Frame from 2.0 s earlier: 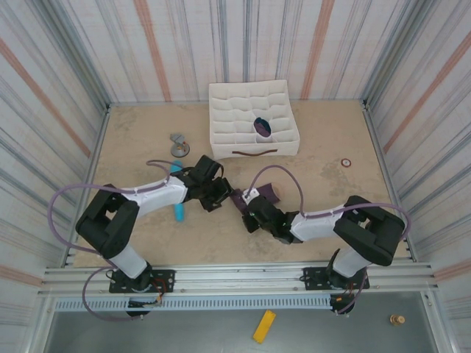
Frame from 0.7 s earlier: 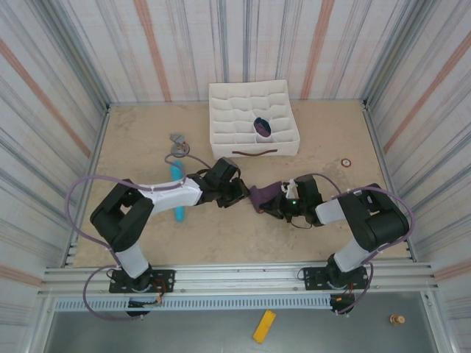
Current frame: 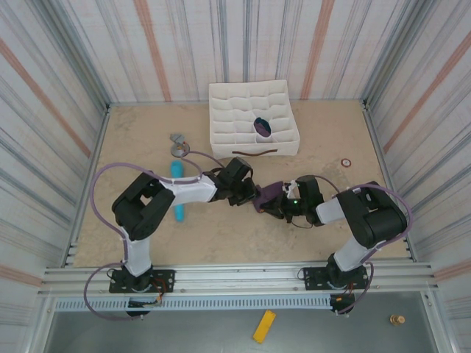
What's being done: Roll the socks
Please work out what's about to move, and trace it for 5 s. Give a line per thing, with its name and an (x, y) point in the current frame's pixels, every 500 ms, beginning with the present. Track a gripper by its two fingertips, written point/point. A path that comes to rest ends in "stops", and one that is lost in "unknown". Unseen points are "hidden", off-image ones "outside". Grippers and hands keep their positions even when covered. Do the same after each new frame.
purple sock with tan toe: (269, 196) (269, 196) (246, 197) (244, 198) (244, 198) (244, 199) (249, 197) (256, 196) (260, 196) stops
robot's left gripper: (251, 199)/(259, 195) (254, 196)/(257, 195) (228, 199)/(231, 198) (225, 204)/(227, 203) (226, 206)/(229, 204) (224, 208)/(231, 202) (219, 207)/(234, 197) (222, 205)/(236, 197) (239, 203)/(252, 197) (246, 199)/(257, 194) (253, 195)/(254, 194)
robot's right gripper: (262, 208)/(263, 210) (266, 202)/(275, 211) (251, 204)/(266, 201) (234, 219)/(246, 207) (233, 217)/(243, 207) (239, 211)/(240, 210) (249, 209)/(251, 209) (256, 207)/(258, 207) (258, 206)/(260, 207) (260, 206)/(261, 208) (260, 202)/(266, 208)

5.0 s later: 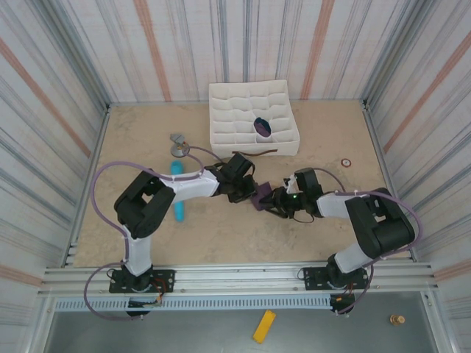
purple sock with tan toe: (262, 196) (240, 201) (239, 202) (238, 203) (244, 199) (249, 196) (252, 197) (254, 199) (254, 200) (252, 201) (249, 201)
robot's left gripper: (252, 195)/(254, 194) (230, 200)/(233, 199) (229, 204)/(232, 203) (229, 204)/(232, 202) (223, 204)/(235, 194) (230, 204)/(243, 196) (241, 196)/(253, 190) (250, 192)/(253, 191) (244, 196)/(248, 195) stops
robot's right gripper: (260, 202)/(266, 208) (240, 210)/(256, 206) (233, 216)/(246, 205) (237, 208)/(239, 207) (247, 202)/(249, 202) (255, 200)/(257, 201) (259, 201)/(260, 202) (262, 200)/(264, 203) (256, 205)/(269, 209) (247, 207)/(265, 207) (243, 203)/(256, 202)

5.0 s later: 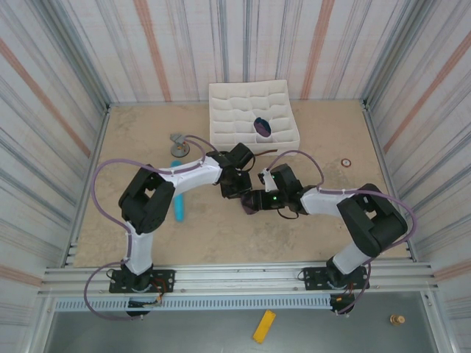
purple sock with tan toe: (249, 201) (247, 201) (257, 187) (269, 171) (279, 161) (265, 149) (247, 153) (241, 158) (243, 162) (243, 167) (243, 170)
white fabric organizer box: (252, 121) (252, 121) (252, 121) (252, 121) (251, 121) (251, 137) (252, 151) (252, 154) (254, 155) stops
purple and teal rolled sock: (262, 127) (262, 127) (262, 127) (261, 128) (261, 128) (261, 146) (262, 164) (262, 168) (263, 171) stops
robot's left gripper: (243, 196)/(247, 195) (240, 196)/(250, 192) (220, 173)/(235, 166) (205, 138)/(216, 134) (210, 145)/(212, 144) (208, 159)/(209, 159) (204, 177)/(205, 177) (205, 178)/(205, 178) stops
robot's right gripper: (243, 203)/(256, 202) (249, 202)/(250, 202) (260, 196)/(263, 196) (273, 173)/(277, 172) (281, 166)/(285, 165) (269, 148)/(272, 147) (249, 158)/(252, 156) (242, 156)/(244, 154) (248, 167)/(250, 165) (245, 174)/(248, 172) (243, 176)/(246, 174)

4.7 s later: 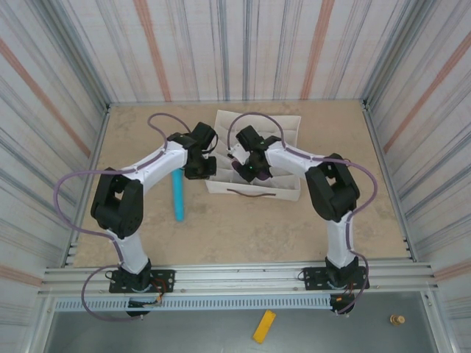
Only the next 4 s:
purple sock with tan toe: (242, 168) (244, 171) (246, 173) (247, 160) (247, 135) stops
white fabric organizer box: (255, 156) (258, 158) (260, 161) (260, 149) (258, 127) (256, 123) stops
purple and teal rolled sock: (264, 171) (266, 173) (267, 176) hidden hidden (266, 130) stops
robot's left gripper: (208, 177)/(209, 177) (209, 176)/(209, 176) (209, 177)/(209, 177) (209, 173)/(210, 173) (216, 152)/(217, 152) (201, 146)/(224, 140) (168, 151)/(193, 153) (145, 171)/(169, 172) (145, 168)/(169, 168)
robot's right gripper: (244, 176)/(246, 174) (246, 178)/(248, 176) (246, 182)/(249, 178) (246, 175)/(259, 164) (256, 156)/(276, 145) (282, 163)/(308, 158) (303, 166)/(330, 166) (312, 170)/(338, 171) (320, 163)/(345, 167)

